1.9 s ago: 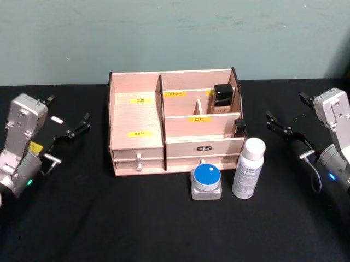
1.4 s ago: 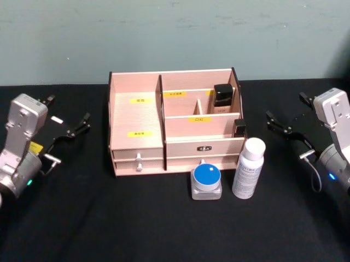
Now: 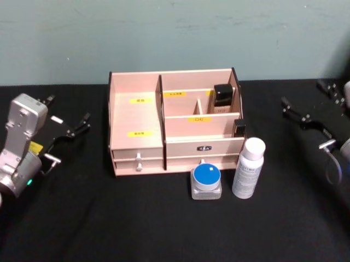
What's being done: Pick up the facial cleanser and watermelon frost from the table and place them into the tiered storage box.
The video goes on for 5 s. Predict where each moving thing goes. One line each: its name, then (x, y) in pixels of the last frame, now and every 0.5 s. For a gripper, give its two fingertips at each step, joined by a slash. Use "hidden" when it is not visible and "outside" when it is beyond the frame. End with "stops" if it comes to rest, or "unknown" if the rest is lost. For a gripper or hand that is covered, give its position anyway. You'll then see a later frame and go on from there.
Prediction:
white cleanser bottle: (249, 169) (249, 169) (249, 169) (249, 169) (249, 169) (249, 169) (249, 169) (249, 168) (250, 167) (252, 163) (246, 147)
robot's right gripper: (285, 101)/(319, 84) (285, 118)/(318, 96) (275, 157)/(304, 129) (266, 182)/(292, 155) (255, 180)/(280, 156) (242, 173)/(266, 150) (239, 171)/(263, 148) (240, 170)/(262, 149) (244, 166)/(258, 152) (244, 165)/(258, 151) (244, 150)/(260, 136)

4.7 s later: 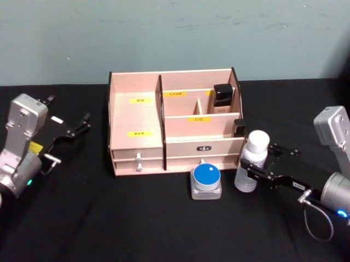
white cleanser bottle: (252, 162) (242, 137) (222, 111) (203, 95) (192, 86) (189, 83) (187, 92) (187, 102) stops
robot's right gripper: (245, 161)/(260, 148) (239, 140)/(255, 124) (214, 110)/(230, 94) (191, 94)/(207, 80) (184, 84)/(201, 71) (180, 81)/(196, 68) (179, 88)/(195, 76) (179, 102)/(195, 90) (179, 106)/(196, 92) (178, 99)/(204, 79) (197, 109)/(225, 84)

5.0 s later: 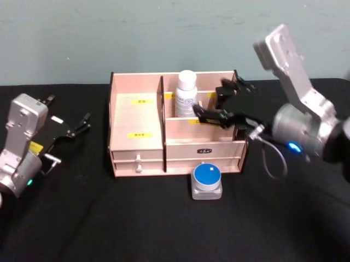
robot's right gripper: (197, 109)/(225, 84) (222, 166)/(250, 139) (222, 194)/(248, 169) (211, 194)/(236, 170) (202, 193)/(228, 169) (199, 192)/(224, 168) (196, 192)/(221, 168) (195, 193)/(220, 170) (196, 190)/(221, 166) (196, 189)/(221, 166) (199, 186)/(217, 169)

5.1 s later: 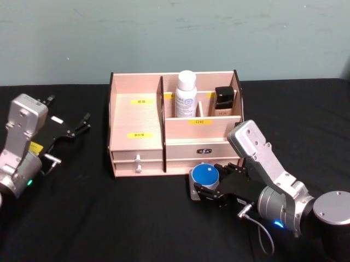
cream jar with blue lid: (205, 183) (205, 183) (194, 172) (172, 152) (152, 136) (144, 128) (142, 124) stops
robot's right gripper: (199, 186)/(217, 169) (199, 186)/(217, 169) (196, 178)/(214, 161) (169, 157)/(189, 138) (144, 137)/(165, 118) (137, 130)/(158, 112) (135, 126)/(155, 109) (135, 125)/(155, 108) (135, 126)/(155, 109) (132, 129)/(159, 107) (138, 105)/(169, 82)

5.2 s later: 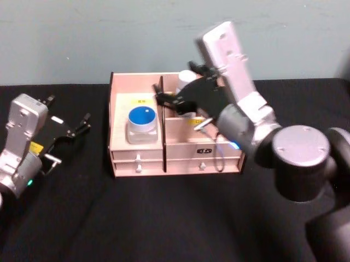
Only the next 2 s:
robot's right gripper: (158, 88)/(192, 66) (242, 62)/(282, 48) (280, 84)/(320, 74) (278, 97)/(316, 87) (278, 96)/(316, 86)

